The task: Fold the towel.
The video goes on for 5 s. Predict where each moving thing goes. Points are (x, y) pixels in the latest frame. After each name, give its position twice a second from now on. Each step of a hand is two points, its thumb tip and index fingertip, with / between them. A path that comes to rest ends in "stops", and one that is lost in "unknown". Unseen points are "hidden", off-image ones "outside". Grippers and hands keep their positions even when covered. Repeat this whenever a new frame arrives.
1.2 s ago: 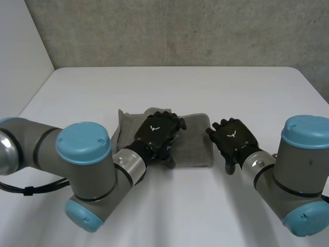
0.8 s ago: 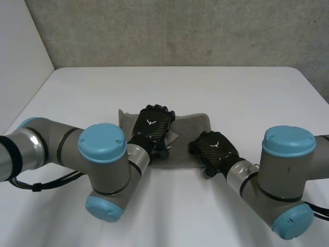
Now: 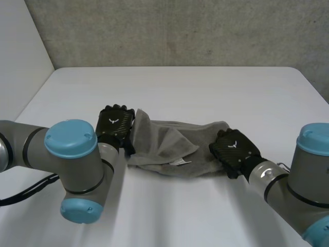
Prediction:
gray towel: (178, 147) (180, 149) (182, 151) (179, 151) (168, 148) (163, 148) (165, 150) (181, 156) (184, 159) (179, 160) (174, 161)
left hand: (132, 154)/(133, 121) (147, 159)/(152, 129) (163, 164)/(170, 138) (158, 157)/(165, 134) (127, 137)/(131, 118) (122, 134)/(124, 116) (126, 139)/(128, 120) (155, 157)/(157, 135) (151, 156)/(151, 133) (126, 143)/(122, 121) (100, 129)/(94, 108)
right hand: (230, 177)/(212, 152) (232, 184)/(211, 152) (234, 191)/(210, 152) (235, 196)/(210, 152) (235, 198)/(210, 154) (221, 194)/(199, 159) (206, 189)/(189, 166) (227, 189)/(209, 167) (217, 186)/(198, 164) (186, 180)/(166, 159) (155, 174)/(134, 153)

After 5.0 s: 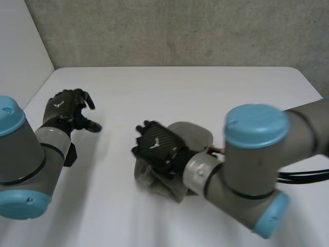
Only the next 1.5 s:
left hand: (100, 129)/(94, 108) (124, 141)/(123, 116) (148, 152)/(152, 124) (172, 164)/(181, 132)
right hand: (155, 174)/(134, 153) (177, 177)/(159, 148) (199, 180)/(184, 143) (222, 183)/(210, 138)

